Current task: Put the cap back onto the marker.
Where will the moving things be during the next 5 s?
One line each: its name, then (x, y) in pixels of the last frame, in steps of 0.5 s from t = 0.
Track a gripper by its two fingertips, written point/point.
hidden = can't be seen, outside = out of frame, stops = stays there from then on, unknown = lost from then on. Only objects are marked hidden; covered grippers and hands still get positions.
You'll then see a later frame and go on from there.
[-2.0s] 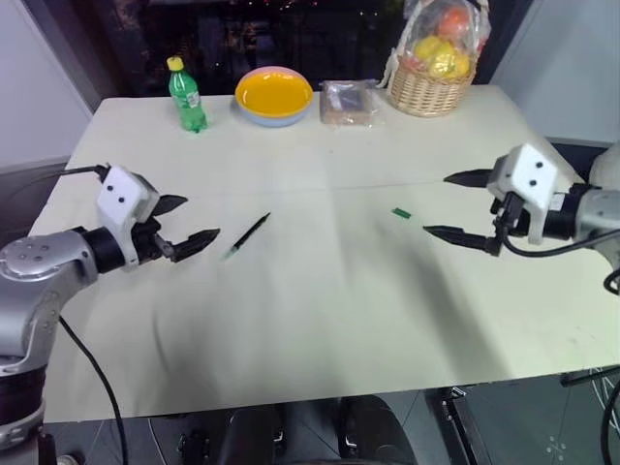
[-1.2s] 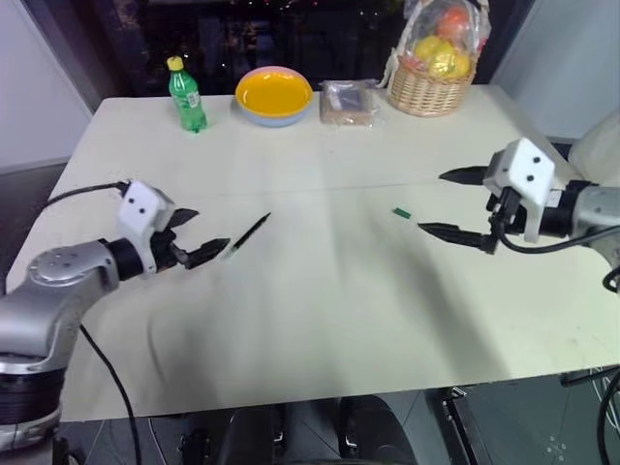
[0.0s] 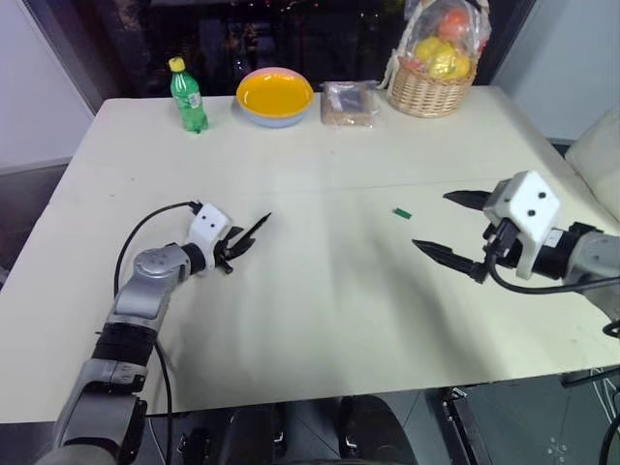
black marker: (247, 235) (244, 236) (254, 203) (248, 207) (247, 207) (246, 206) (246, 201) (246, 201) (264, 207) (278, 211) (284, 210)
green marker cap: (403, 214) (403, 214) (403, 214) (403, 214) (403, 214) (403, 214) (403, 214) (400, 214) (381, 208) (364, 206) (357, 204)
left gripper: (244, 229)/(256, 238) (245, 235)/(248, 239) (255, 201)/(258, 206) (250, 205)/(253, 210) (248, 205)/(252, 210) (248, 204)/(251, 210) (248, 200)/(251, 205) (248, 201)/(252, 205) (263, 205)/(266, 211) (277, 208)/(280, 216) (283, 207)/(285, 215)
right gripper: (443, 196)/(412, 240) (441, 195)/(410, 238) (424, 191)/(397, 221) (407, 195)/(384, 220) (408, 204)/(386, 227) (403, 204)/(381, 223) (406, 205)/(383, 223) (398, 211)/(394, 217) (379, 205)/(377, 212) (361, 202)/(360, 211) (354, 201)/(354, 209)

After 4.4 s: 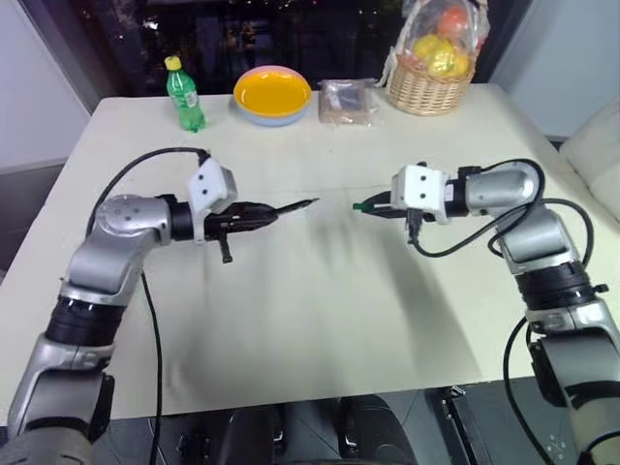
black marker: (277, 211) (283, 210) (288, 209) (294, 210) (294, 212) (294, 212) (295, 211) (299, 212) stops
green marker cap: (365, 206) (359, 205) (352, 203) (349, 202) (348, 203) (349, 205) (348, 205) (345, 208) (343, 207) stops
left gripper: (276, 208)/(279, 216) (282, 207)/(284, 215) (287, 206)/(289, 214) (293, 207)/(294, 215) (293, 208)/(294, 217) (292, 208)/(294, 216) (293, 207)/(294, 215) (297, 208)/(298, 217) stops
right gripper: (362, 202)/(361, 211) (355, 201)/(355, 209) (348, 199)/(348, 207) (344, 198)/(345, 206) (344, 199)/(345, 207) (344, 201)/(345, 209) (343, 202)/(344, 210) (341, 204)/(342, 213) (338, 204)/(339, 212) stops

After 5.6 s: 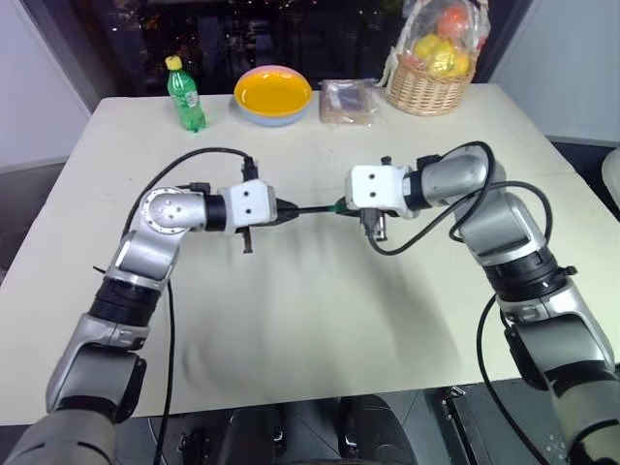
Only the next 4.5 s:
black marker: (301, 210) (303, 210) (306, 207) (294, 210) (259, 230) (227, 249) (195, 267) (193, 270) (189, 273) (188, 274)
green marker cap: (339, 207) (340, 207) (340, 207) hidden (284, 216) (243, 229) (201, 242) (199, 247) (195, 250) (195, 251)
left gripper: (298, 206)/(299, 215) (300, 206)/(301, 214) (303, 203)/(304, 212) (291, 208)/(293, 216) (254, 229)/(257, 235) (222, 250)/(227, 253) (191, 271)/(198, 271) (180, 276)/(208, 276) (166, 281)/(219, 281) (158, 281)/(224, 279)
right gripper: (334, 203)/(335, 212) (336, 203)/(337, 212) (320, 202)/(323, 231) (303, 194)/(310, 251) (324, 184)/(328, 235) (348, 174)/(345, 227) (372, 164)/(362, 219) (374, 163)/(366, 220) (380, 159)/(370, 216) (384, 161)/(374, 217)

